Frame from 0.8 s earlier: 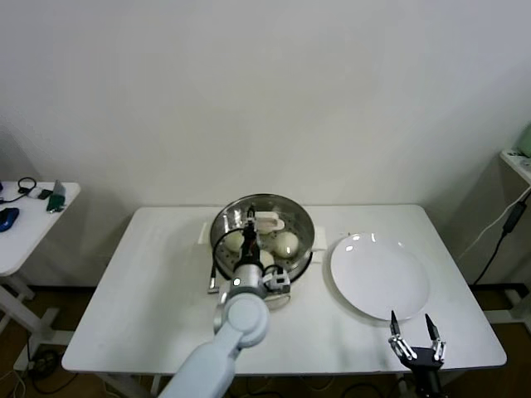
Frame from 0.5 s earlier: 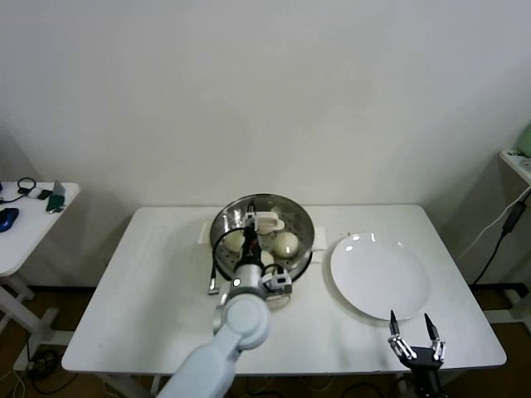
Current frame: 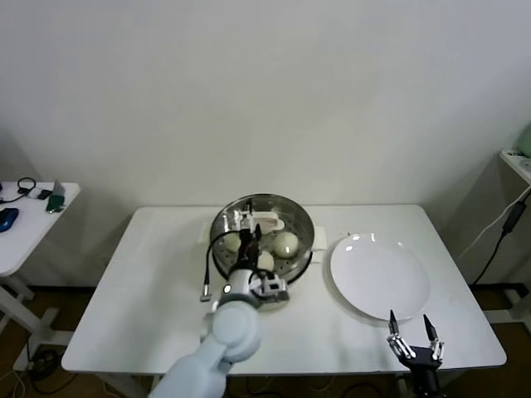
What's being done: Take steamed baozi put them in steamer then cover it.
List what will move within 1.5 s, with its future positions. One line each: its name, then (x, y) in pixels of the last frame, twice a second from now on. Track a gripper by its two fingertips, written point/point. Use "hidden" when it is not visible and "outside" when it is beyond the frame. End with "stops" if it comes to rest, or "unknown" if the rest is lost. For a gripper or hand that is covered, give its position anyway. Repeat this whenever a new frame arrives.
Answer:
robot's left gripper: (250, 198)/(259, 223) (230, 201)/(254, 224) (165, 248)/(201, 257) (153, 287)/(189, 289)
robot's right gripper: (420, 316)/(387, 312) (417, 313)/(383, 309) (414, 311)/(379, 308) (409, 309)/(375, 308)

